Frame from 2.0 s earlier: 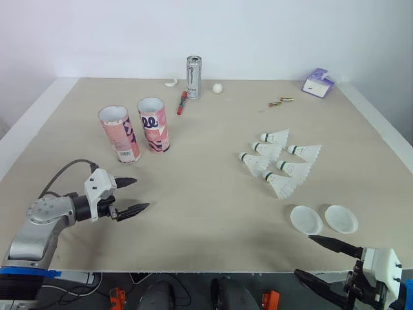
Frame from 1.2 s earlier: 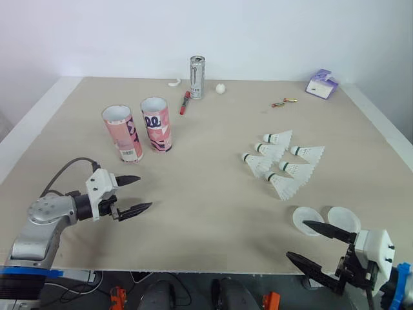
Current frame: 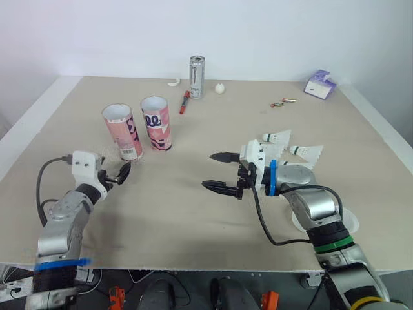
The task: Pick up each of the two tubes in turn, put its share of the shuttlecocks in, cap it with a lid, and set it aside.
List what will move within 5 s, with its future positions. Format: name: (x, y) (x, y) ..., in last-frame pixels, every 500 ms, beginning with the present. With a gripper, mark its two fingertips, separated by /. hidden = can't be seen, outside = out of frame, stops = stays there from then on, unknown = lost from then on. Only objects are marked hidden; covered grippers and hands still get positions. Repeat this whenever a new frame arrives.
pink tube with cross pattern: (123, 132) (122, 132) (119, 131) (119, 129) (118, 128) (131, 141) (153, 162) (176, 183) (186, 182) (196, 181) (202, 181)
round white lid: (307, 220) (307, 220) (307, 220) (307, 220) (307, 220) hidden hidden hidden hidden hidden (316, 224)
left gripper: (105, 157)/(130, 161) (112, 152)/(137, 156) (113, 148)/(138, 152) (114, 144)/(140, 147) (115, 141)/(139, 145) (125, 152)/(144, 159) (142, 170)/(154, 184) (159, 189)/(164, 209) (167, 187)/(172, 206) (175, 186)/(180, 204) (180, 185)/(185, 203)
right gripper: (209, 156)/(201, 183) (208, 155)/(200, 182) (209, 154)/(200, 181) (209, 156)/(200, 182) (209, 156)/(200, 183) (212, 160)/(202, 188) (217, 166)/(207, 195) (222, 172)/(211, 203) (254, 175)/(236, 197) (285, 178)/(260, 191) (302, 181)/(276, 187)

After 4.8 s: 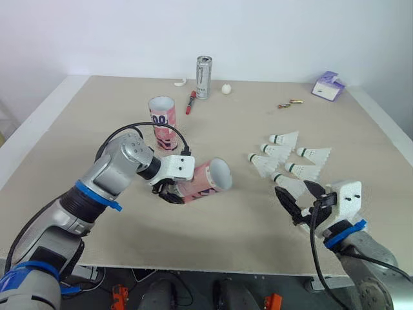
pink tube with cross pattern: (202, 181) (203, 180) (204, 180) (206, 179) (209, 178) stops
white shuttlecock: (288, 185) (289, 185) (290, 185) (295, 182) (271, 169) (231, 168) (216, 173) stops
white shuttlecock: (263, 164) (264, 164) (265, 165) (266, 165) (269, 164) (270, 163) (270, 163) (269, 163) (268, 163) (268, 156) (261, 154)
left gripper: (180, 185)/(185, 203) (181, 185)/(186, 203) (182, 185)/(187, 203) (184, 185)/(188, 203) (187, 185)/(191, 202) stops
right gripper: (304, 180)/(275, 187) (299, 182)/(278, 187) (295, 184)/(281, 186) (294, 184)/(286, 185) (278, 174)/(266, 178) (248, 161)/(240, 181) (272, 163)/(252, 177) (277, 168)/(253, 171) (267, 163)/(252, 164) (264, 155)/(256, 155) (270, 157)/(253, 161)

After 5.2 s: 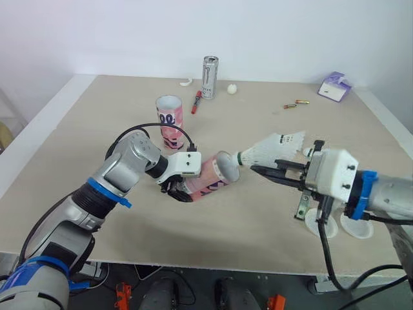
white shuttlecock: (257, 156) (235, 164) (222, 170) (220, 172) (219, 172) (219, 172) (218, 172) (219, 172) hidden hidden hidden
white shuttlecock: hidden hidden (310, 172) (310, 172) (310, 172) (310, 171) (307, 168) (254, 157) (225, 168) stops
right gripper: (274, 161)/(250, 167) (248, 163)/(238, 177) (267, 141)/(250, 169) (323, 165)/(297, 174) (322, 175)/(296, 177) (310, 173)/(296, 172) (304, 168)/(296, 169) (267, 161)/(247, 169) (234, 159)/(234, 181) (261, 121)/(250, 157) (232, 160)/(231, 163)

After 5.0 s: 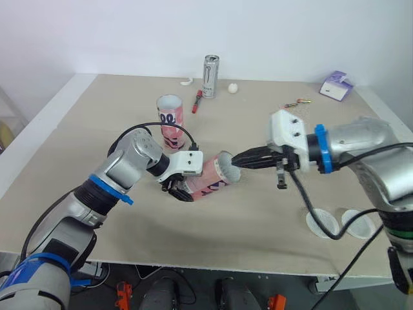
pink tube with cross pattern: (210, 176) (210, 176) (210, 176) (214, 175) (227, 172) (235, 175) (237, 177) (235, 179) stops
white shuttlecock: (222, 170) hidden hidden (220, 171) (231, 164) (238, 167) (239, 170) (237, 171) stops
round white lid: (323, 223) (322, 223) (321, 222) (324, 222) (324, 222) (324, 222) (324, 222) (324, 222) (319, 216) (300, 190) (272, 161)
left gripper: (189, 183)/(194, 201) (189, 183)/(194, 200) (189, 183)/(193, 200) (195, 183)/(200, 201) (218, 181)/(223, 201) (231, 182)/(237, 203) stops
right gripper: (232, 160)/(231, 163) (203, 173)/(204, 177) (206, 174)/(207, 178) (241, 164)/(241, 168) (269, 165)/(268, 168) (296, 182)/(295, 185) (328, 185)/(316, 209) (327, 195)/(318, 215) (315, 199)/(313, 208) (299, 173)/(297, 178) (266, 143)/(267, 147)

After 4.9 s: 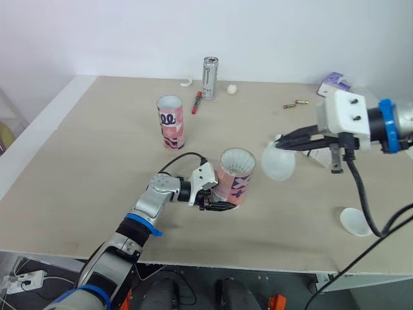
round white lid: (278, 161) (245, 164) (241, 159) (241, 159) (240, 159) (239, 160) stops
right gripper: (274, 142)/(275, 146) (234, 147)/(235, 152) (232, 145)/(232, 149) (230, 143)/(233, 151) (229, 141)/(233, 153) (228, 139)/(234, 156) (241, 141)/(241, 145) (233, 153)/(233, 157) (228, 161)/(228, 165) (228, 162)/(228, 166) (282, 132)/(281, 136)

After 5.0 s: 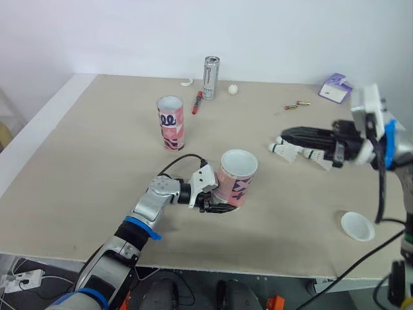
pink tube with cross pattern: (235, 179) (232, 180) (230, 182) (229, 183) (227, 183) (225, 184) (226, 185) (312, 174) (391, 169) (409, 177) (410, 185)
round white lid: (239, 163) (236, 162) (234, 164) (232, 166) (231, 166) (228, 166) (228, 168) (327, 155) (401, 145) hidden hidden
left gripper: (231, 185)/(237, 207) (228, 185)/(234, 212) (222, 185)/(227, 215) (214, 184)/(218, 213) (208, 185)/(212, 212) (203, 186)/(206, 213) (202, 185)/(206, 213) (207, 186)/(210, 215) (212, 187)/(213, 217) stops
right gripper: (282, 132)/(281, 136) (263, 166)/(257, 183) (246, 185)/(237, 211) (235, 185)/(225, 210) (224, 184)/(212, 209) (217, 184)/(205, 207) (218, 185)/(206, 206) (297, 175)/(280, 186) (374, 170)/(354, 173) (394, 176)/(374, 178) (396, 184)/(374, 189)

